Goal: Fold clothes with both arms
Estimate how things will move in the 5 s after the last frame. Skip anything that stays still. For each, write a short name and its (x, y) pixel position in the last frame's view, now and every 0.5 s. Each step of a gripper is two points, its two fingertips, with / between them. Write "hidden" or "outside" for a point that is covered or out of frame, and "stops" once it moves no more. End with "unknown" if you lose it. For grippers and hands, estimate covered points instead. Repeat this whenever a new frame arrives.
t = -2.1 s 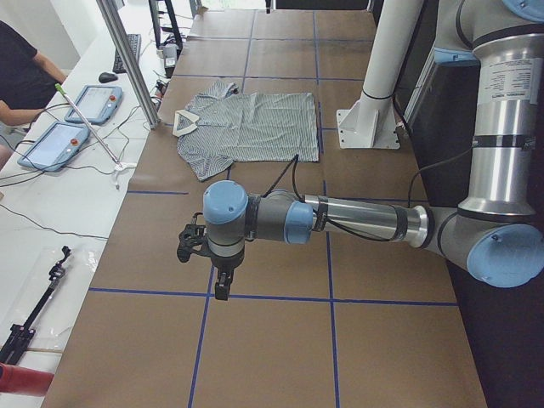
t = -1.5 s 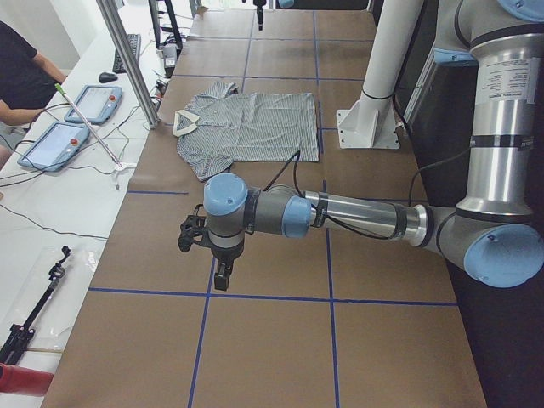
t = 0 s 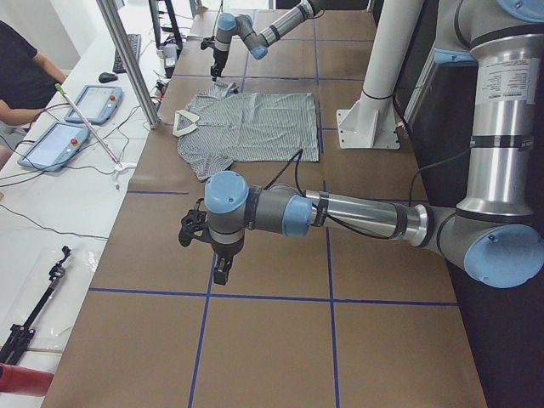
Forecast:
robot's left gripper: (224, 280)/(233, 250) (223, 279)/(232, 249) (223, 279)/(232, 249) (223, 278)/(232, 249) (223, 278)/(232, 249) (223, 278)/(233, 249) (223, 276)/(232, 247) (224, 276)/(233, 247) (228, 273)/(237, 244) (216, 227)/(224, 202) (205, 188)/(210, 169)
robot's right gripper: (216, 83)/(220, 79) (217, 85)/(220, 82) (218, 84)/(218, 84) (224, 95)/(224, 95) (223, 111)/(223, 111) (216, 109)/(216, 109) (208, 103)/(208, 103) (204, 104)/(207, 101) (198, 103)/(204, 100) (207, 81)/(218, 77) (233, 58)/(241, 56)

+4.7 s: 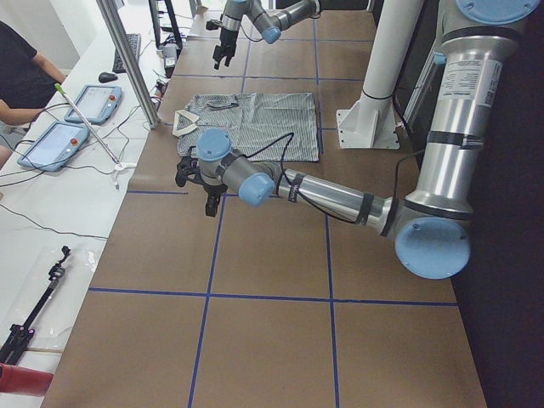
robot's left gripper: (213, 208)/(219, 185) (200, 182)/(205, 165) (200, 175)/(203, 164) (199, 180)/(202, 171) (200, 182)/(202, 173) (200, 182)/(202, 175) (201, 177)/(201, 177) (203, 156)/(203, 156) (216, 138)/(216, 138) (212, 140)/(212, 140) (206, 139)/(206, 139)
robot's right gripper: (221, 68)/(230, 66) (238, 55)/(245, 53) stops

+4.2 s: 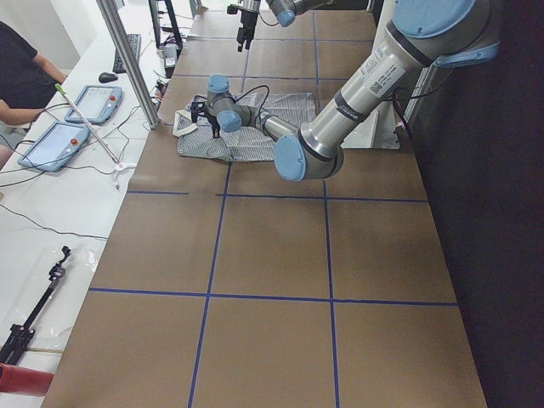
robot's left gripper: (216, 138)/(216, 138) (210, 140)/(210, 140) (205, 138)/(205, 138) (203, 138)/(203, 137) (200, 139)/(200, 130) (216, 143)/(216, 133) (218, 145)/(219, 134) (219, 146)/(219, 134) (219, 146)/(219, 134) (220, 145)/(220, 133) (249, 140)/(248, 127)
robot's right gripper: (240, 54)/(247, 52) (240, 55)/(247, 52) (240, 55)/(247, 52) (240, 56)/(247, 54) (247, 65)/(255, 63) (281, 89)/(289, 85) (302, 99)/(310, 94) (304, 98)/(312, 93) (305, 98)/(310, 95) (307, 96)/(308, 96) (308, 94)/(308, 94)

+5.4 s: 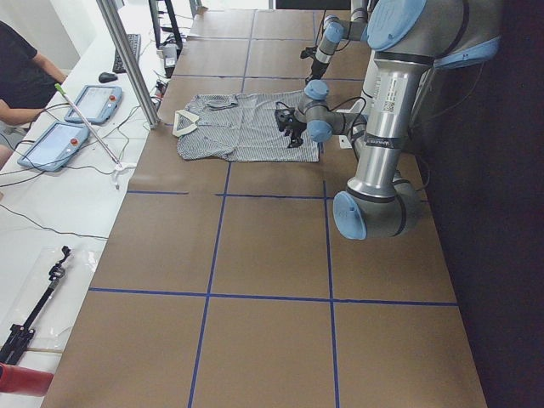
striped polo shirt: (248, 127) (248, 127) (248, 127) (248, 127) (249, 127) (249, 127) (263, 125) (251, 128) (242, 128) (238, 128) (236, 128)
robot's left gripper: (291, 149)/(288, 138) (308, 159)/(304, 149) (313, 162)/(309, 152) (316, 164)/(312, 154) (317, 165)/(314, 157) (319, 158)/(319, 158) (333, 140)/(332, 140) (298, 126)/(298, 126) (246, 141)/(246, 141) (222, 151)/(222, 151) (215, 155)/(215, 155)
robot's right gripper: (308, 94)/(309, 94) (308, 94)/(309, 93) (309, 94)/(309, 93) (309, 94)/(309, 94) (309, 94)/(309, 94) (310, 93)/(310, 93) (320, 82)/(320, 82) (296, 76)/(296, 76) (251, 85)/(252, 85) (225, 87)/(225, 87) (218, 92)/(218, 92)

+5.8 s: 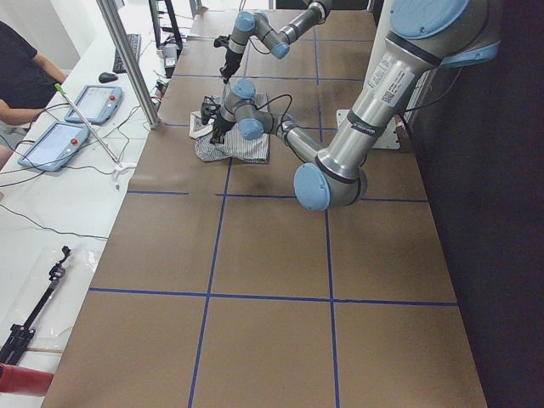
robot's right gripper: (226, 85)/(226, 85) (228, 83)/(228, 83) (221, 88)/(222, 88) (219, 91)/(219, 91) (218, 92)/(219, 91) (223, 85)/(223, 85) (221, 81)/(221, 81) (218, 85)/(218, 85) (218, 89)/(218, 88) (215, 90)/(219, 88) (228, 88)/(233, 86)

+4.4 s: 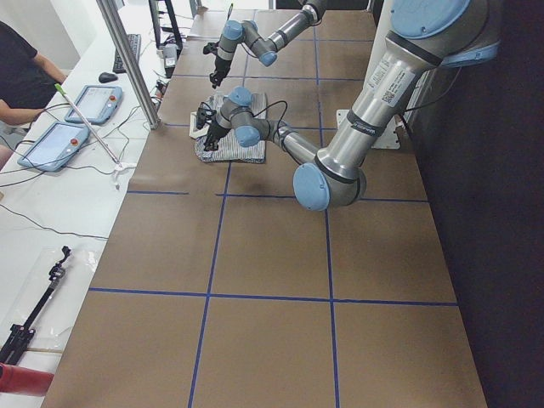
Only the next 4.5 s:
striped polo shirt: (230, 128) (230, 128) (230, 128) (230, 128) (230, 128) (237, 126) (261, 116) (273, 112) (278, 112) (282, 111)
robot's left gripper: (206, 152)/(206, 146) (205, 143)/(205, 137) (206, 143)/(206, 136) (206, 142)/(206, 135) (206, 141)/(206, 135) (206, 141)/(206, 135) (207, 137)/(207, 131) (226, 131)/(226, 124) (264, 143)/(262, 134) (282, 149)/(280, 141)
robot's right gripper: (215, 90)/(219, 88) (224, 88)/(229, 86) (253, 90)/(259, 87) (260, 95)/(265, 92) (262, 97)/(267, 95) (267, 95)/(267, 95) (308, 84)/(308, 84) (334, 85)/(335, 84) (305, 70)/(313, 68) (290, 63)/(299, 62)

